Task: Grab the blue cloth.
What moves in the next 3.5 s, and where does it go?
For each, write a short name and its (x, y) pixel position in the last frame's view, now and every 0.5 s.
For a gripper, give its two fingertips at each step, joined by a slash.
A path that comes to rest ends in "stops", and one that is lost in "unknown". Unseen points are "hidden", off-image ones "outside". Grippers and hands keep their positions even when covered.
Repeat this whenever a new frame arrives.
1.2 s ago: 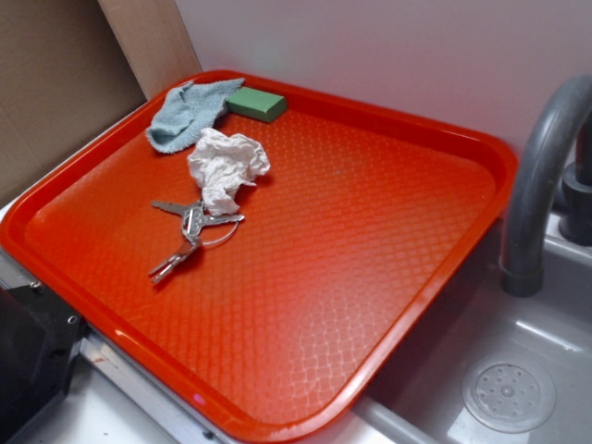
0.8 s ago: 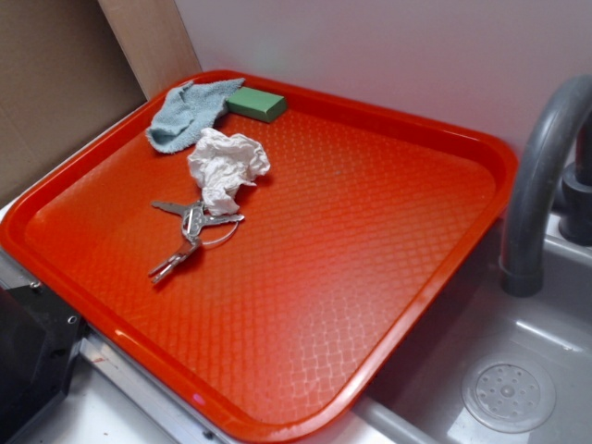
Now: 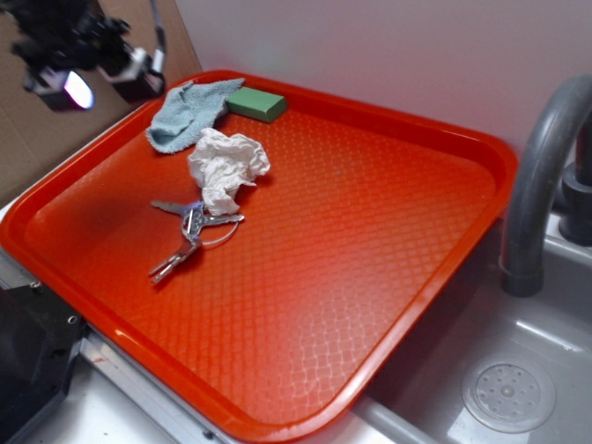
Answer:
light blue cloth: (188, 113) (188, 113) (188, 113) (188, 111) (191, 106) (185, 110) (156, 98) (97, 18)
robot's right gripper: (88, 110)/(145, 103) (106, 130)/(162, 124) (118, 132)/(172, 127) (142, 134)/(189, 132) (157, 130)/(182, 128) (158, 131)/(173, 130) (126, 109)/(141, 108) (83, 16)/(99, 14)

